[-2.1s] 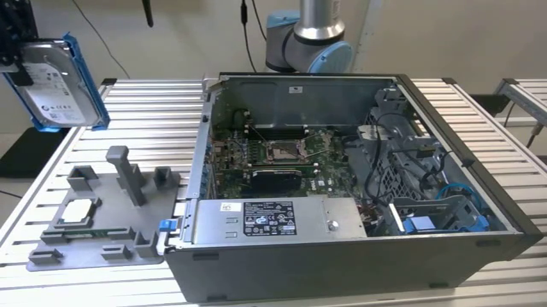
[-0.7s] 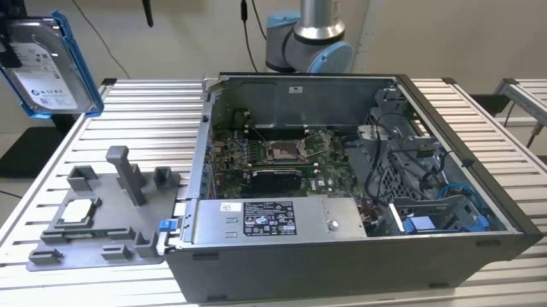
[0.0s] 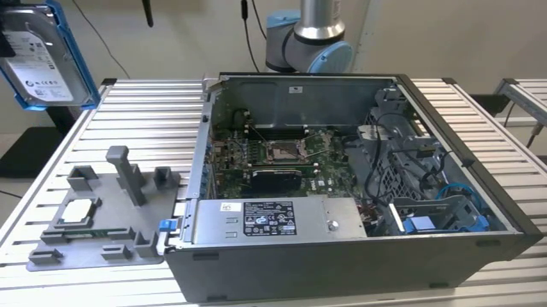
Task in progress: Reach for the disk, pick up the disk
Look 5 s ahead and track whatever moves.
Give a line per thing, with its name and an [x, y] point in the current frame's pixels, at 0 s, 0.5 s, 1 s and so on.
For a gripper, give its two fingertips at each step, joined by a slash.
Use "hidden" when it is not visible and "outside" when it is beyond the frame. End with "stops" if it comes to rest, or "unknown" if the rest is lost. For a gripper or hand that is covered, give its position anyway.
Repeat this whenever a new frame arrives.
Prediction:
hard disk in blue caddy: [38, 57] [34, 51] [31, 45] [29, 40] [25, 33] [23, 27] [20, 23] [20, 22] [20, 22] [23, 22] [27, 22]
black robot gripper: [6, 55]/[13, 50] [2, 48]/[9, 43] [0, 44]/[7, 39] outside outside outside outside outside outside outside outside

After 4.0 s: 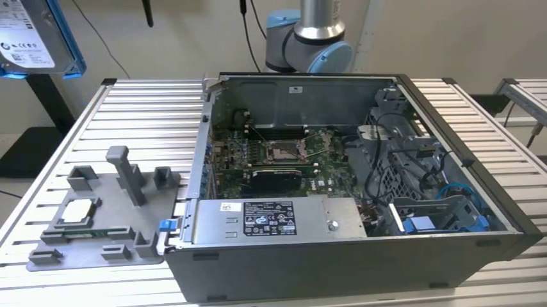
hard disk in blue caddy: [20, 22] [23, 22] [27, 22] [31, 22] [36, 22] [44, 22] [53, 22] [62, 22] [72, 22] [82, 22] [93, 22]
black robot gripper: outside outside outside outside [1, 12]/[7, 9] [8, 12]/[15, 9] [16, 12]/[24, 9] [26, 13]/[34, 9] [37, 13]/[44, 9] [48, 13]/[55, 9] [60, 13]/[67, 9]

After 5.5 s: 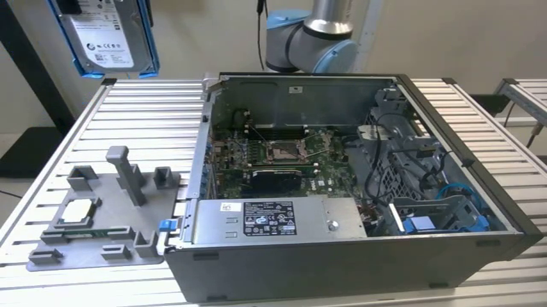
hard disk in blue caddy: [103, 22] [114, 22] [125, 22] [136, 22] [147, 22] [158, 22] [169, 22] [179, 22] [191, 22] [204, 22] [214, 22]
black robot gripper: [72, 13]/[78, 9] [84, 13]/[90, 9] [95, 14]/[101, 9] [108, 14]/[113, 9] [120, 14]/[125, 9] [132, 14]/[136, 10] [143, 14]/[148, 10] [155, 14]/[159, 10] [168, 14]/[171, 10] [182, 14]/[185, 10] [193, 14]/[195, 10]

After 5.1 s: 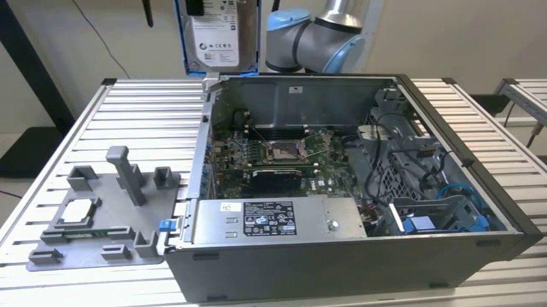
hard disk in blue caddy: [217, 22] [227, 22] [238, 22] [249, 22] [260, 22] [271, 22] [282, 22] [295, 22] [307, 22] [320, 22] [332, 22]
black robot gripper: [196, 14]/[198, 10] [206, 15]/[208, 11] [217, 15]/[218, 11] [228, 15]/[230, 11] [240, 15]/[241, 11] [252, 15]/[252, 11] [262, 15]/[262, 11] [276, 16]/[276, 12] [289, 16]/[289, 12] [302, 16]/[301, 12] [315, 16]/[313, 12]

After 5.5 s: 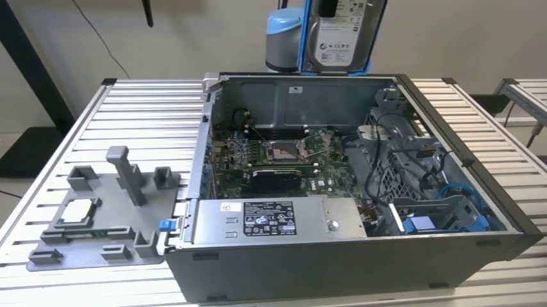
hard disk in blue caddy: [344, 22] [356, 22] [369, 22] [382, 22] [394, 22] [405, 22] [412, 22] [412, 23] [413, 23] stops
black robot gripper: [327, 16]/[326, 12] [340, 17]/[337, 12] [353, 17]/[350, 13] [366, 17]/[364, 13] [379, 17]/[375, 13] [390, 17]/[386, 13] [397, 17]/[393, 13] [398, 18]/[394, 13] [398, 18]/[395, 14] stops

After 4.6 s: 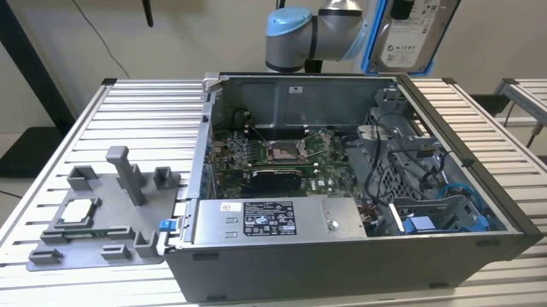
hard disk in blue caddy: [415, 24] [417, 26] [419, 29] [422, 31] [424, 34] [427, 37] [430, 40] [433, 43] [437, 46] [441, 49] [446, 53]
black robot gripper: [399, 19]/[396, 14] [402, 21]/[398, 17] [404, 23]/[400, 19] [407, 25]/[403, 21] [409, 27]/[405, 23] [412, 30]/[408, 25] [415, 33]/[410, 28] [417, 35]/[413, 30] [421, 37]/[416, 32] [425, 41]/[420, 36] [429, 45]/[424, 40]

